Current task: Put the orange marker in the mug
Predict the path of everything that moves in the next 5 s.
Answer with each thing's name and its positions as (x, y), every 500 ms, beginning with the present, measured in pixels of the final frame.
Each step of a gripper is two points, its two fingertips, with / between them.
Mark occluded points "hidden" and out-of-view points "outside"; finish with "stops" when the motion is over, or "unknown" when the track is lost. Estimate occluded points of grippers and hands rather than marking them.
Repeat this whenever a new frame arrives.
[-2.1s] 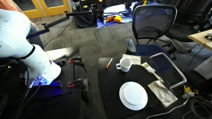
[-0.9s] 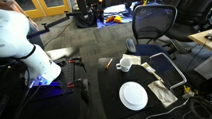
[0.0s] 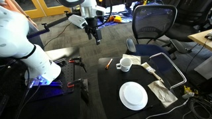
orange marker: (109, 64) (109, 64) (109, 64) (109, 64) (109, 64) (109, 64) (109, 64) (109, 64) (110, 64) (111, 60) (112, 53)
gripper: (99, 44)/(91, 39) (101, 43)/(93, 39) (109, 48)/(100, 44) (107, 52)/(99, 48) (111, 55)/(102, 51) (114, 59)/(105, 55) (114, 62)/(106, 58) (114, 63)/(106, 59) (112, 63)/(108, 61) (111, 63)/(110, 62) (113, 53)/(112, 53)

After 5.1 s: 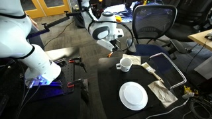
orange marker: (113, 52) (120, 43) (129, 43) (134, 46) (131, 47) (130, 49) (131, 52) (132, 54) (132, 57) (132, 60) (128, 61)
gripper: (114, 51)/(113, 51) (122, 40)/(121, 39) (134, 41)/(133, 40) (137, 45)/(136, 44) (133, 46)/(133, 45) (132, 48)/(132, 47) (133, 52)/(133, 51) (135, 53)/(135, 52) (136, 55)/(137, 54) (135, 59)/(135, 58) (133, 61)/(134, 58)

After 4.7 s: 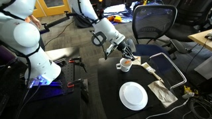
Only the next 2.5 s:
orange marker: (132, 60) (126, 62) (123, 63) stops
gripper: (134, 60)/(134, 59) (133, 62)/(134, 57) (134, 55)/(135, 47) (130, 49)/(130, 42) (124, 50)/(123, 43) (120, 51)/(119, 44)

